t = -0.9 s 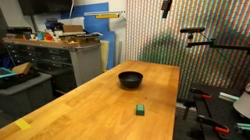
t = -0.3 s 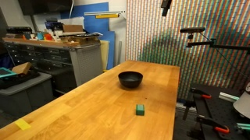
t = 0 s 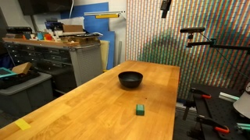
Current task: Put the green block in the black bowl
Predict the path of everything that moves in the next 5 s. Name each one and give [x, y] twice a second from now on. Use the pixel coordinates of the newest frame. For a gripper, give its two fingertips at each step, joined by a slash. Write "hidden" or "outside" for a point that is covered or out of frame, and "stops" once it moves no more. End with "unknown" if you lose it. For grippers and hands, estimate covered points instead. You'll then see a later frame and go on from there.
green block: [140, 110] [140, 110] [140, 110] [140, 110] [140, 110] [140, 110] [140, 110] [140, 110] [140, 110] [139, 113] [133, 110]
gripper: [164, 18]/[163, 11] [155, 28]/[154, 24] [147, 44]/[146, 44] [143, 57]/[143, 61] [139, 68]/[139, 74] [141, 80]/[141, 88] [143, 90]/[144, 100] [148, 103]/[151, 115] [143, 106]/[146, 119] [141, 110]/[143, 119] [134, 109]/[134, 115]

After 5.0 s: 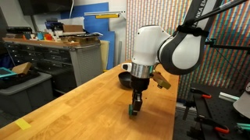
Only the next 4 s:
green block: [133, 110] [125, 97] [125, 79] [127, 77] [129, 77] [131, 77] stops
gripper: [134, 109]/[134, 115] [127, 96]/[126, 101] [126, 79]/[123, 82] [130, 69]/[127, 71] [132, 74]/[129, 75] [132, 77]/[129, 79] [134, 73]/[128, 75] [134, 69]/[126, 70] [138, 58]/[131, 60]

